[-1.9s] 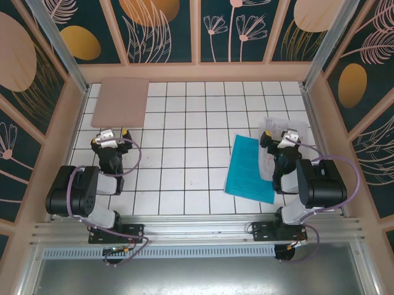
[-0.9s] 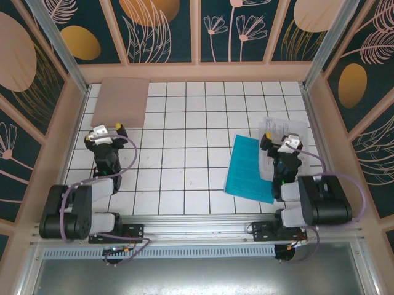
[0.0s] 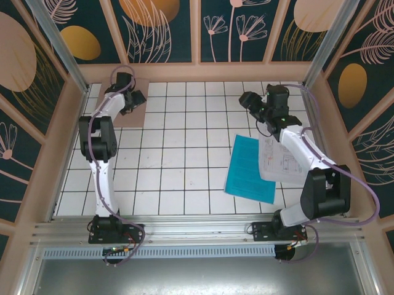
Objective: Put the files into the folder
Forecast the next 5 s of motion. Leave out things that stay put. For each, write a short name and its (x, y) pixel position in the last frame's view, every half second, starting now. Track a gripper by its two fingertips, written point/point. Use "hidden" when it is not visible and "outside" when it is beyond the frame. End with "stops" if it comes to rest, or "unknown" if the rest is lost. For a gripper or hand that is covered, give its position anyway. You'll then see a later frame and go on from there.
pinkish-brown clip folder: (121, 103) (124, 105) (150, 121) (171, 134) (171, 135) (173, 135) (180, 140) (189, 144) (195, 147) stops
robot's left gripper: (126, 109)/(139, 100) (135, 116)/(144, 108) (161, 133)/(170, 125) (177, 146)/(190, 138) (145, 112)/(156, 109) (148, 122)/(157, 121) (154, 130)/(160, 129) (164, 139)/(173, 137) (171, 140)/(182, 135) (179, 166)/(189, 157) (177, 180)/(185, 166)
robot's right gripper: (243, 98)/(252, 107) (238, 102)/(247, 110) (237, 112)/(246, 121) (236, 120)/(244, 128) (228, 122)/(237, 130) (230, 123)/(239, 130) (227, 126)/(236, 133) (218, 134)/(226, 141) (212, 139)/(221, 144) stops

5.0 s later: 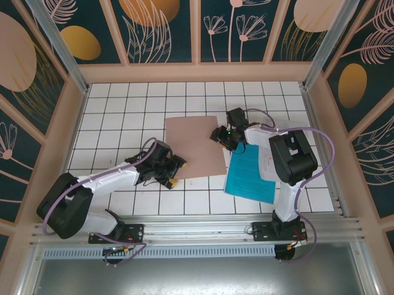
pinkish-brown clip folder: (195, 147) (194, 147) (193, 146) (192, 143) (191, 141) (190, 142) (191, 141) (191, 140) stops
robot's left gripper: (177, 180)/(185, 166) (181, 181)/(187, 165) (182, 178)/(186, 164) (183, 172)/(186, 161) (186, 164)/(186, 162) (186, 162)/(186, 162) (185, 169)/(189, 157) (188, 142)/(202, 136) (203, 142)/(218, 147) (202, 144)/(203, 145) (199, 146)/(200, 146)
robot's right gripper: (213, 140)/(221, 145) (212, 139)/(220, 146) (211, 140)/(219, 146) (210, 140)/(218, 147) (209, 140)/(217, 147) (209, 139)/(213, 144) (211, 138)/(212, 138) (211, 135)/(211, 135) (210, 130)/(210, 131) (209, 130)/(209, 130) (206, 124)/(212, 131)

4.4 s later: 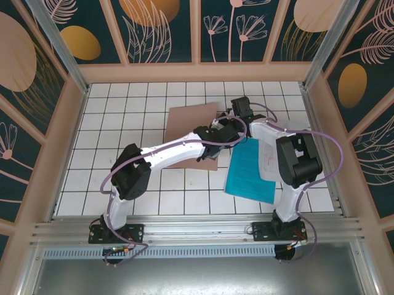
pinkish-brown clip folder: (191, 136) (191, 137) (191, 137) (190, 138) (185, 136) (178, 136) (171, 139) (167, 142) stops
robot's left gripper: (200, 143)/(206, 146) (200, 146)/(200, 146) (197, 145)/(198, 145) (193, 141)/(194, 142) (184, 137)/(184, 137) (160, 136)/(160, 136) (123, 152)/(134, 146) (106, 169)/(120, 153) (140, 140)/(150, 133) (167, 135)/(177, 133) (169, 139)/(177, 138)
robot's right gripper: (209, 130)/(210, 130) (206, 127)/(210, 133) (222, 117)/(225, 122) (204, 134)/(206, 136) (206, 142)/(207, 143) (206, 142)/(207, 144) (206, 142)/(207, 144) (206, 143)/(207, 144) (204, 137)/(209, 141) (258, 123)/(263, 131) (284, 151)/(288, 160)

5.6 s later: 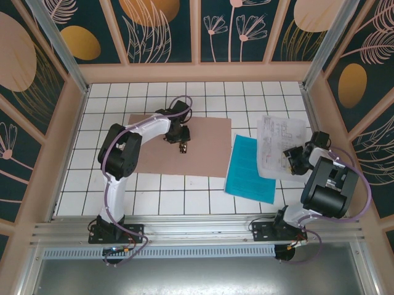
pinkish-brown clip folder: (177, 144) (185, 146) (187, 146) stops
turquoise file: (252, 168) (251, 168) (238, 167) (228, 165) (225, 165) stops
white sheet with diagrams: (283, 147) (273, 144) (254, 140) (239, 136) (236, 136) (236, 136) (236, 136) (235, 136) (235, 136) (235, 136) (227, 135)
white sheet with red marks: (283, 151) (273, 146) (254, 142) (240, 138) (237, 138) stops
robot's left gripper: (178, 141)/(186, 140) (185, 143)/(193, 141) (188, 143)/(195, 140) (189, 144)/(196, 140) (188, 137)/(197, 132) (214, 135)/(222, 130) (215, 141)/(222, 136) (214, 144)/(221, 140) (214, 146)/(220, 142) (216, 145)/(218, 143) (218, 143)/(218, 143)
robot's right gripper: (285, 156)/(289, 167) (276, 153)/(281, 163) (258, 149)/(262, 159) (244, 143)/(248, 153) (241, 143)/(246, 153) (246, 135)/(251, 143) (249, 139)/(254, 147) (249, 139)/(254, 147) (248, 139)/(253, 147) (248, 139)/(253, 147) (248, 133)/(255, 144)

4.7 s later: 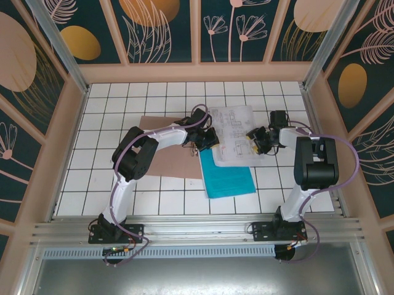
white sheet with diagrams: (235, 136) (221, 134) (208, 132) (195, 131) (186, 133) (183, 135) (183, 135) (181, 135) (181, 134) (182, 134) (186, 126)
robot's left gripper: (217, 144)/(218, 144) (218, 137)/(219, 137) (197, 127)/(198, 126) (177, 136)/(177, 136) (163, 143)/(163, 143) (161, 143)/(161, 143) (161, 144)/(161, 144) (161, 144)/(161, 144) (161, 146)/(162, 146) (161, 145)/(162, 145) (143, 142)/(156, 134)
robot's right gripper: (248, 139)/(253, 148) (249, 123)/(256, 134) (244, 119)/(252, 129) (223, 124)/(231, 133) (201, 126)/(210, 133) (195, 130)/(204, 136) (193, 131)/(201, 137) (191, 134)/(197, 139) (189, 138)/(193, 141) (194, 142)/(194, 142) (197, 134)/(198, 134)

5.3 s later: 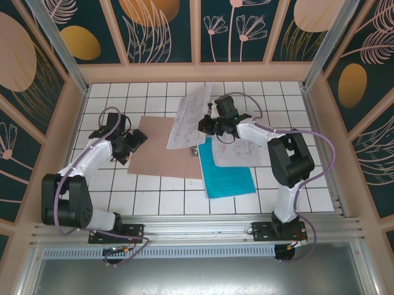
white sheet with diagrams: (190, 119) (187, 113) (180, 117) (177, 124) (179, 128) (177, 131) (177, 134) (173, 136) (168, 138) (164, 138) (160, 137)
robot's left gripper: (130, 156)/(144, 141) (131, 170)/(140, 151) (129, 172)/(137, 152) (131, 169)/(139, 150) stops
robot's right gripper: (199, 128)/(199, 128) (196, 121)/(196, 121) (191, 129)/(191, 129) (188, 135)/(188, 135) (189, 140)/(189, 140) (185, 141)/(186, 141) (189, 143)/(190, 143) (185, 148)/(185, 148) (182, 151)/(182, 151) (178, 150)/(178, 150) (172, 148)/(173, 149)

